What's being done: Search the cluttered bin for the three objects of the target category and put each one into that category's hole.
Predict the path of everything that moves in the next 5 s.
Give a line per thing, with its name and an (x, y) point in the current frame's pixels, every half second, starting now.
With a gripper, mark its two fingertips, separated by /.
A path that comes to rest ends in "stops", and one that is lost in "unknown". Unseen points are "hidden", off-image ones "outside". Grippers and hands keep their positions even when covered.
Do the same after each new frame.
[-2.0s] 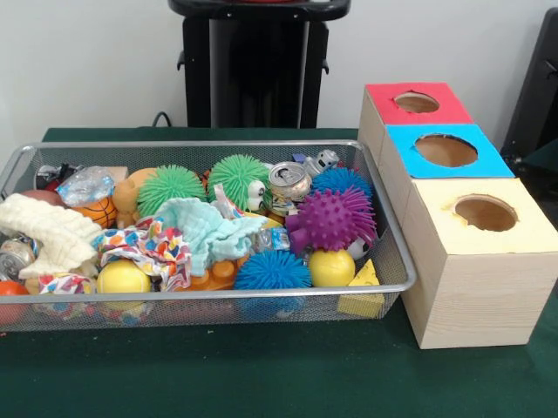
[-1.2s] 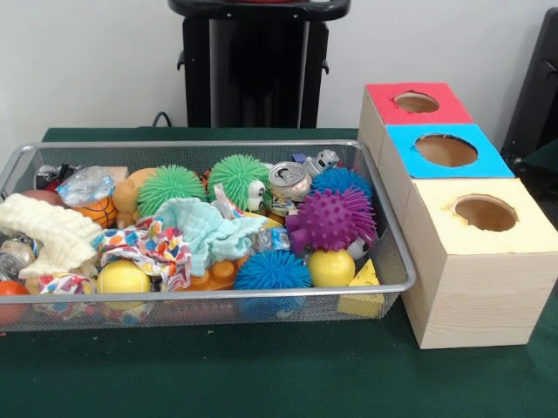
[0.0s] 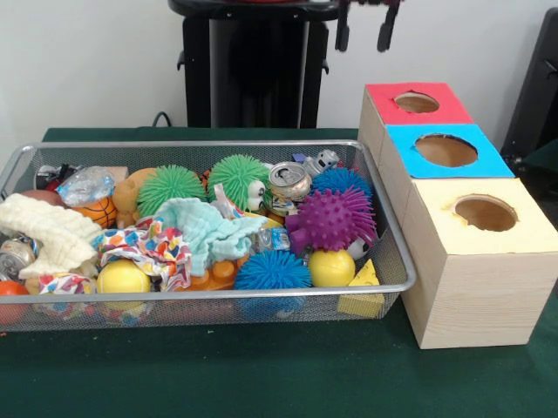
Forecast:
gripper: (374, 56)/(344, 57) (368, 109)/(340, 111) (362, 151)/(334, 153) (362, 155)/(334, 158) (333, 150)/(304, 152) (310, 138)/(282, 140) (307, 152)/(278, 154) (305, 168)/(277, 171) (290, 181)/(260, 185) (275, 185)/(244, 189) (258, 181)/(224, 185)

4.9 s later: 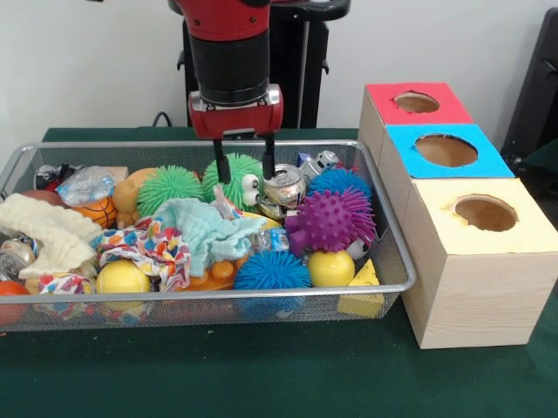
green spiky ball with eyes: (234, 181) (234, 181) (234, 181) (234, 181) (234, 182) (234, 182) (234, 182) (235, 182) (237, 186) (247, 191) (254, 187)
crushed silver can: (282, 189) (282, 189) (282, 189) (282, 189) (282, 189) (282, 189) (282, 189) (282, 189) (285, 193) (293, 189) (298, 185)
gripper: (260, 181)/(228, 185) (244, 186)/(209, 191) (241, 192)/(205, 197) (255, 190)/(222, 195) (269, 175)/(238, 181) (265, 162)/(235, 168) (254, 162)/(225, 168) (260, 177)/(232, 184) (263, 183)/(234, 190) (263, 202)/(263, 202) (269, 191)/(269, 191)

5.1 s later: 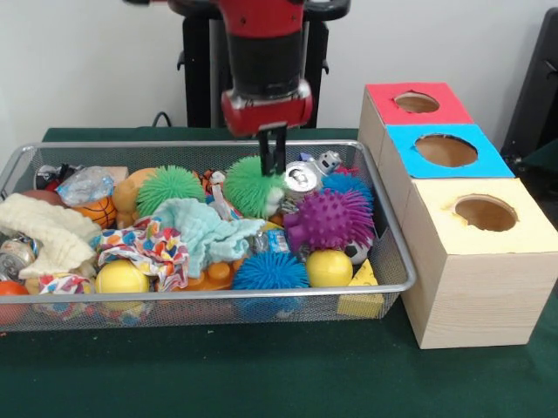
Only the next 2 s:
green spiky ball with eyes: (255, 186) (296, 139) (329, 159) (356, 172) (365, 175)
crushed silver can: (298, 185) (262, 186) (253, 188) stops
gripper: (274, 173)/(274, 173) (298, 112)/(298, 112) (336, 120)/(336, 120) (368, 145)/(368, 145) (366, 144)/(366, 144)

